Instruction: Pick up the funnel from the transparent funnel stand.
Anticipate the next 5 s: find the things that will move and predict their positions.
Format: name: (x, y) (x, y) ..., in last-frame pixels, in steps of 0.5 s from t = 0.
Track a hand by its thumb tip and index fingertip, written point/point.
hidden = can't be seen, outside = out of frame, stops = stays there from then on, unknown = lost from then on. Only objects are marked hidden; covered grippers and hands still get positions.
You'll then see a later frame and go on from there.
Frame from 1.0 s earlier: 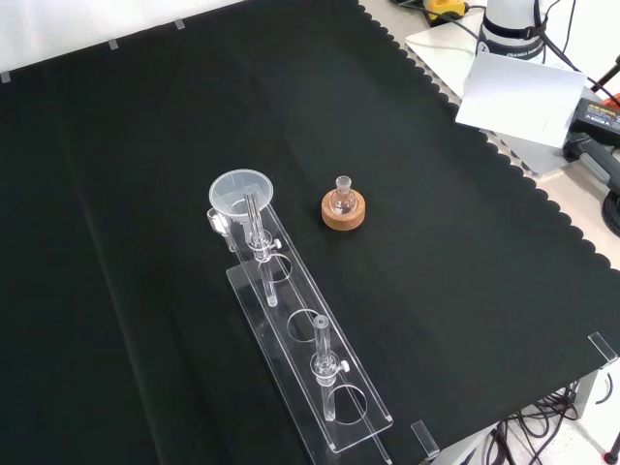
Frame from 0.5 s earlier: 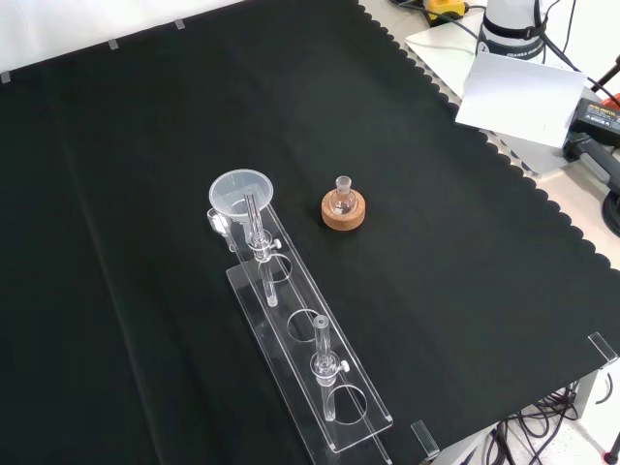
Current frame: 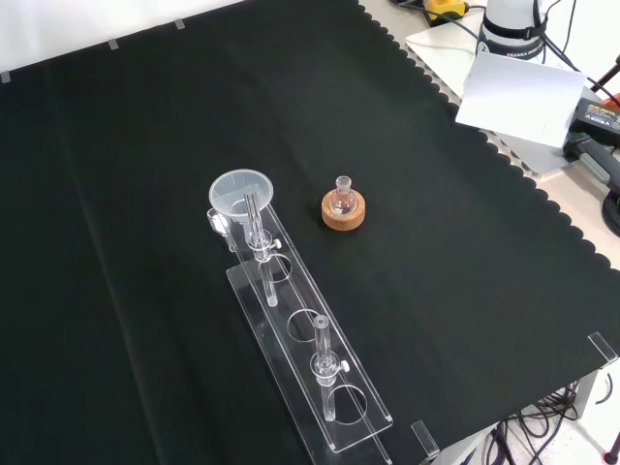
white five-fingered robot hand: outside outside outside (286, 69)/(202, 52) (296, 97)/(203, 82) (282, 110)/(188, 96) (300, 156)/(202, 154) (308, 172)/(206, 175) (307, 187)/(205, 194) (301, 201)/(201, 212) (297, 205)/(199, 217)

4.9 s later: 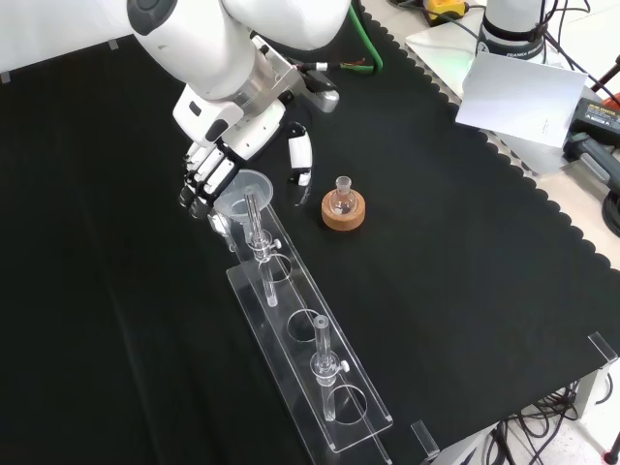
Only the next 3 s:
translucent plastic funnel: (241, 198) (241, 198) (241, 198) (241, 198) (240, 191) (239, 179) (238, 167)
white five-fingered robot hand: (297, 204)/(199, 216) (294, 205)/(200, 219) (292, 206)/(198, 221) (289, 204)/(198, 219) (285, 197)/(197, 209) (280, 186)/(195, 193) (275, 175)/(194, 178)

